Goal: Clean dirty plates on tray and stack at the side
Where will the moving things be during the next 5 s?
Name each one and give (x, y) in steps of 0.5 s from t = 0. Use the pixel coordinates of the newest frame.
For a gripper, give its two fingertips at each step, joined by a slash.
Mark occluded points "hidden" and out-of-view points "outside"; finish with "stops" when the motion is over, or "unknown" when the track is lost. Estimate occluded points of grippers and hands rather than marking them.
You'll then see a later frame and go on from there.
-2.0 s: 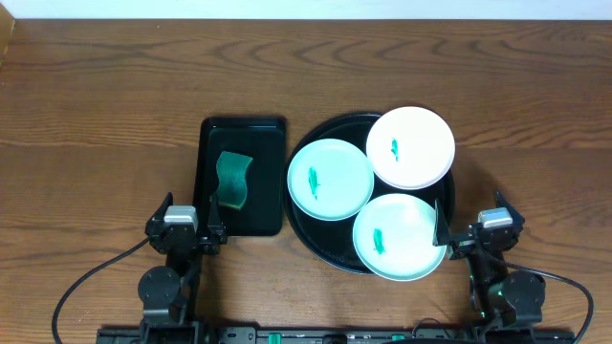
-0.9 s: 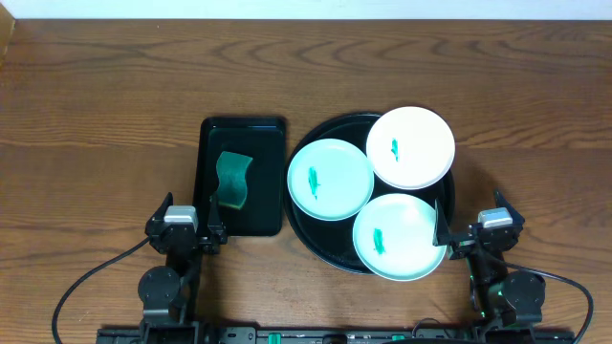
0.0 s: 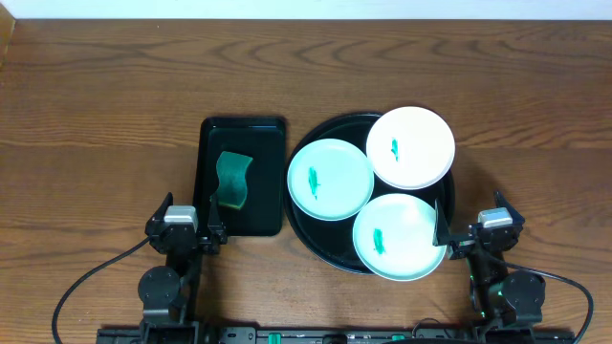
robot's right gripper: (438, 201)/(491, 192) (438, 201)/(491, 192) (438, 201)/(491, 192) (438, 201)/(491, 192) (438, 201)/(491, 192) (438, 201)/(491, 192) (438, 201)/(491, 192) (438, 201)/(491, 192) (438, 200)/(491, 193) (441, 202)/(493, 197) (444, 152)/(498, 146)

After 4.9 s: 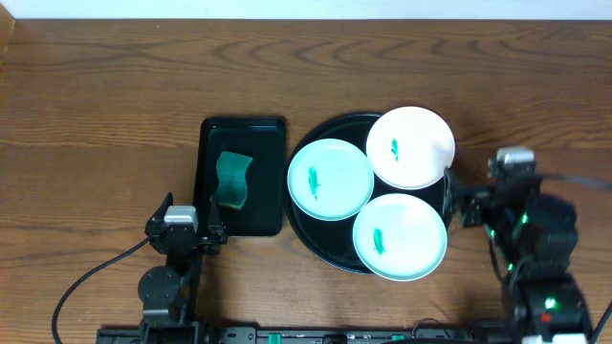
robot's right gripper: (446, 165)/(500, 160) (435, 102)/(488, 95) (449, 105)/(449, 105) (406, 126)/(417, 125) (377, 149)/(387, 148) (369, 170)/(374, 169) (361, 172)/(384, 170) (373, 171)/(376, 171) (376, 174)/(381, 174) (375, 175)/(378, 175) (370, 177)/(377, 177)

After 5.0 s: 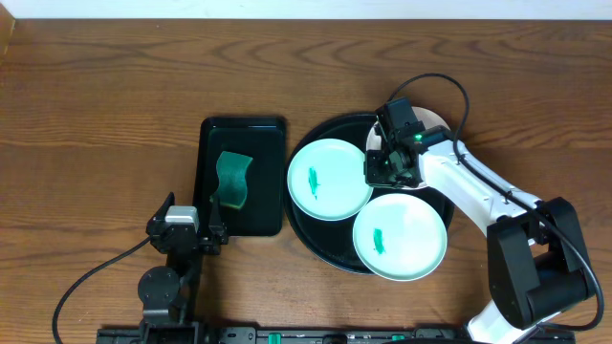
robot's left gripper: (174, 195)/(215, 196) (174, 195)/(215, 196) (174, 195)/(215, 196) (174, 195)/(215, 196) (174, 195)/(215, 196) (174, 195)/(215, 196) (174, 195)/(215, 196) (174, 195)/(215, 196) (174, 195)/(215, 196) (175, 197)/(215, 196) (151, 168)/(197, 164)

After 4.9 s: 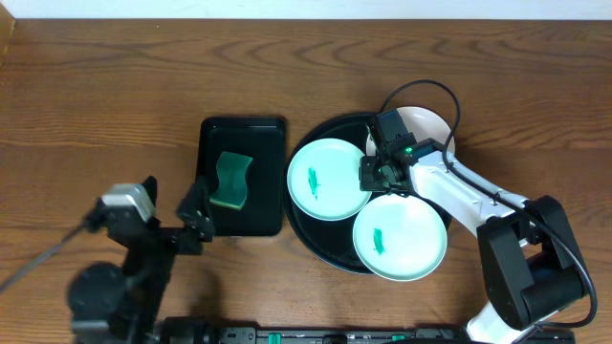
robot's left gripper: (155, 175)/(200, 174) (154, 162)/(201, 150) (196, 154)/(198, 153) (199, 168)/(208, 165) (203, 163)/(221, 158) (219, 162)/(238, 160) (218, 168)/(238, 165) (223, 172)/(242, 170) (222, 174)/(242, 172) stops

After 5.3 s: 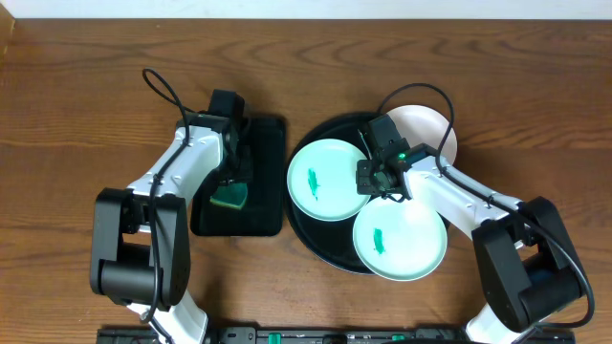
green sponge: (231, 180) (231, 180) (231, 180) (231, 180) (231, 180) (230, 178) (227, 169) (209, 135) (206, 134) (213, 150) (220, 167)
robot's left gripper: (222, 178)/(241, 176) (218, 178)/(243, 175) (219, 179)/(241, 177) (223, 180)/(242, 178) (225, 181)/(241, 179) (231, 180)/(233, 180) (226, 159)/(228, 159) (212, 138)/(214, 138) (208, 138)/(210, 137) (203, 146)/(206, 146) (213, 163)/(215, 162)

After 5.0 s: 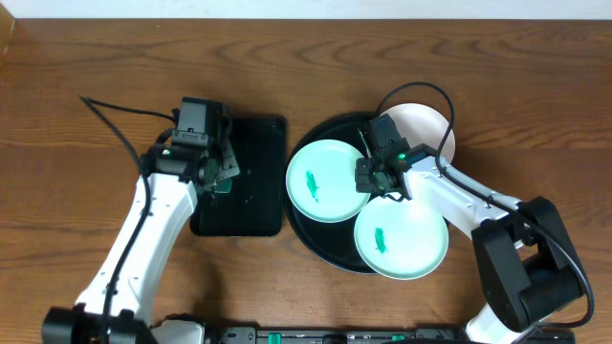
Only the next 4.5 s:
green sponge: (220, 167) (221, 169) (222, 169) (222, 169) (223, 169) (226, 170) (232, 170) (242, 171) (265, 174) (295, 179)
robot's left gripper: (213, 163)/(215, 162) (215, 165)/(218, 165) (215, 165)/(218, 165) (216, 165)/(218, 165) (216, 165)/(218, 165) (216, 165)/(218, 165) (228, 165)/(230, 165) (237, 165)/(240, 165) (261, 170)/(263, 170) (299, 177)/(301, 176)

